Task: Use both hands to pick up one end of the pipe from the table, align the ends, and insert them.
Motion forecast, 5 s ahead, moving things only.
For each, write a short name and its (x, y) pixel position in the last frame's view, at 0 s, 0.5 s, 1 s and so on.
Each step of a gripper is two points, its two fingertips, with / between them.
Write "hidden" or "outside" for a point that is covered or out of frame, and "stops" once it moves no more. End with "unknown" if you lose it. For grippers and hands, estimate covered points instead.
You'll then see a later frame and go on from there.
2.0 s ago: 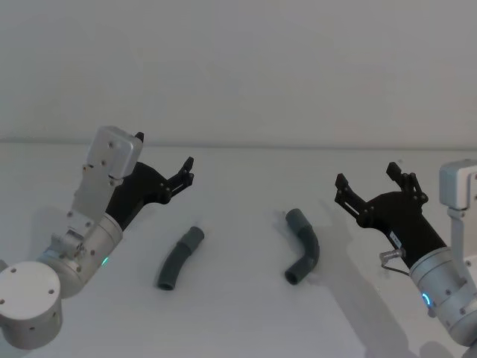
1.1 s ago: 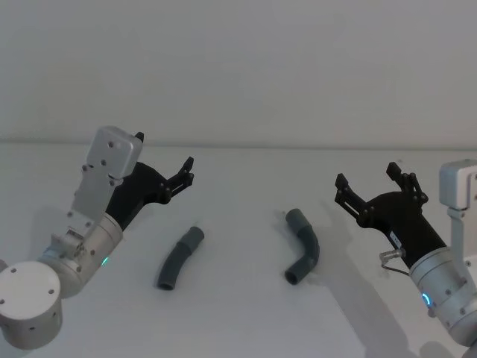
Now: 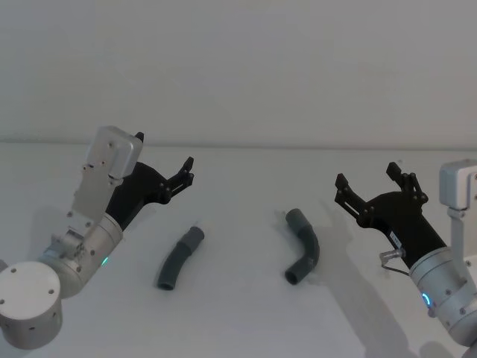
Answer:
robot's left gripper: (143, 136)/(190, 162) (143, 136)/(190, 162) (143, 137)/(190, 163) (145, 155)/(189, 182) (156, 168)/(197, 198) (164, 182)/(204, 212) (163, 202)/(204, 230) (162, 213)/(202, 243) (164, 219)/(203, 247) (169, 224)/(206, 252) (173, 228)/(209, 255)

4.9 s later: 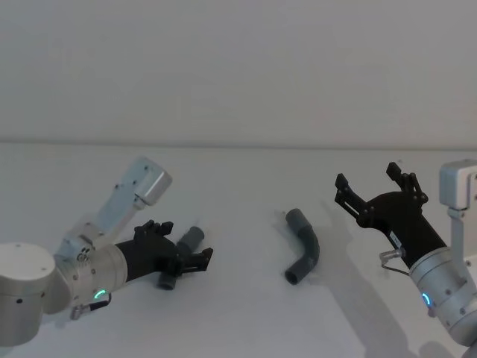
robot's left gripper: (172, 227)/(208, 254) (176, 229)/(213, 256) (177, 233)/(213, 258) (177, 235)/(212, 257) (182, 238)/(208, 254) (184, 239)/(206, 253) (186, 241)/(204, 252) stops
robot's right gripper: (340, 175)/(391, 163) (340, 175)/(391, 163) (340, 175)/(391, 163) (340, 175)/(391, 163) (340, 175)/(391, 163) (340, 175)/(391, 163) (340, 175)/(391, 163) (333, 189)/(382, 176) (321, 215)/(368, 200) (308, 221)/(354, 205) (301, 230)/(346, 214)

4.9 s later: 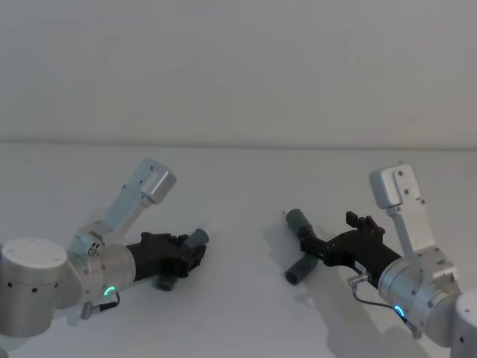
gray hose with white connector: (183, 254) (183, 254) (183, 254) (183, 254) (183, 254) (183, 254) (183, 254) (184, 254) (186, 254) (194, 240) (199, 231)
bent gray hose: (306, 246) (306, 246) (306, 246) (306, 246) (306, 246) (308, 246) (311, 245) (311, 243) (315, 233) (321, 215) (326, 211)
robot's left gripper: (188, 242)/(201, 251) (188, 242)/(201, 251) (188, 242)/(201, 251) (188, 242)/(201, 251) (188, 242)/(201, 251) (188, 242)/(201, 251) (188, 242)/(201, 251) (188, 242)/(201, 251) (190, 241)/(203, 250) (204, 225)/(216, 236) (211, 215)/(222, 229)
robot's right gripper: (303, 229)/(348, 213) (295, 233)/(339, 217) (290, 237)/(334, 222) (290, 240)/(334, 226) (291, 241)/(334, 228) (300, 238)/(324, 231) (308, 237)/(318, 234) (308, 237)/(317, 234) (310, 226)/(319, 224) (318, 199)/(326, 197) (318, 203)/(326, 199)

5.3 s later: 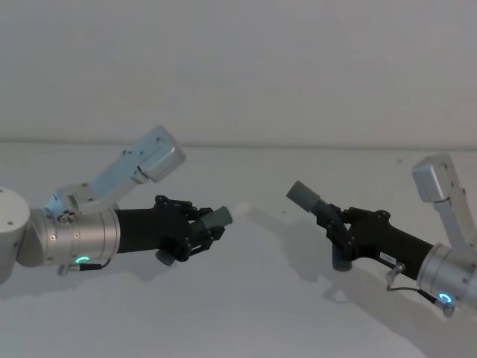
gray hose with white connector: (199, 230) (195, 236) (201, 240) (206, 244) (212, 251) (217, 257) (220, 259) (222, 260) stops
bent gray hose: (329, 220) (338, 227) (336, 241) (334, 255) (332, 265) (331, 270) (333, 276) (333, 277) (332, 277) (330, 278) (328, 276)
robot's left gripper: (211, 217)/(220, 232) (209, 225)/(217, 241) (212, 225)/(218, 242) (221, 230)/(226, 247) (231, 244)/(235, 261) (235, 251)/(238, 268) (237, 254)/(240, 270) (239, 256)/(242, 272) (239, 256)/(242, 272) (241, 256)/(244, 272) (241, 260)/(244, 275)
robot's right gripper: (320, 213)/(327, 208) (329, 220)/(335, 214) (331, 238)/(335, 229) (327, 256)/(331, 246) (325, 261)/(328, 251) (324, 268)/(327, 257) (325, 274)/(328, 263) (324, 274)/(327, 263) (323, 274)/(326, 264) (320, 275)/(323, 265) (319, 273)/(321, 262)

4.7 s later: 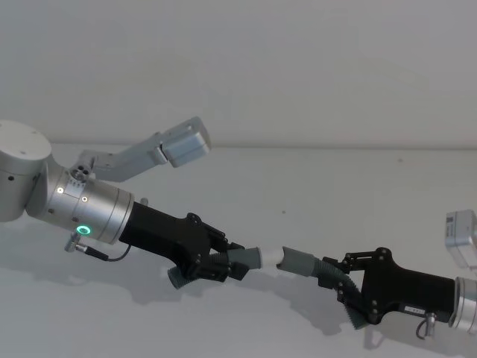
gray hose with white connector: (224, 261) (222, 264) (223, 260) (237, 271) (247, 279) (241, 277) (229, 277) (219, 283) (214, 284) (211, 284) (208, 284)
bent gray hose: (329, 277) (327, 275) (328, 280) (330, 284) (332, 286) (330, 284) (328, 284) (326, 284) (322, 282) (318, 278) (315, 275)
robot's left gripper: (242, 258)/(244, 273) (240, 260)/(243, 276) (240, 255)/(243, 270) (253, 260)/(255, 275) (262, 271)/(263, 286) (257, 268)/(258, 283) (244, 267)/(245, 283) (235, 273)/(236, 289) (229, 277)/(228, 293) (223, 278)/(222, 294) (222, 279)/(221, 294)
robot's right gripper: (320, 274)/(322, 264) (318, 273)/(321, 262) (318, 278)/(321, 267) (319, 284)/(321, 272) (318, 283)/(320, 272) (319, 282)/(321, 270) (319, 282)/(321, 270) (317, 283)/(319, 271) (312, 284)/(314, 272) (308, 285)/(310, 273) (304, 273)/(307, 260)

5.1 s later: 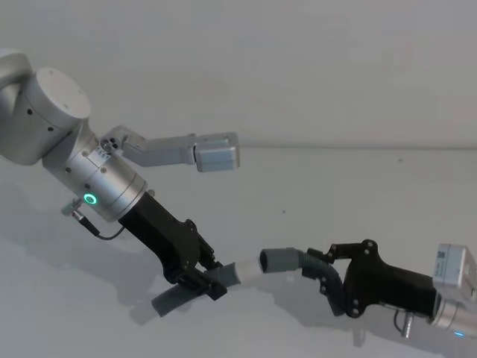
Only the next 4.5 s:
gray hose with white connector: (207, 284) (200, 280) (193, 273) (192, 260) (195, 253) (196, 251) (197, 248) (198, 245) (201, 244) (204, 245)
bent gray hose: (312, 271) (312, 238) (310, 231) (307, 238) (307, 225) (309, 225) (309, 229) (309, 233) stops
robot's left gripper: (221, 279)/(220, 294) (215, 275)/(214, 290) (208, 267)/(207, 282) (207, 254)/(206, 269) (210, 246)/(210, 261) (211, 245)/(211, 260) (207, 243)/(206, 258) (211, 240)/(210, 255) (219, 239)/(218, 254) (221, 241)/(219, 256)
robot's right gripper: (304, 266)/(307, 254) (305, 237)/(311, 225) (307, 230)/(313, 219) (304, 237)/(310, 225) (303, 224)/(310, 213) (305, 223)/(311, 212) (305, 230)/(311, 219) stops

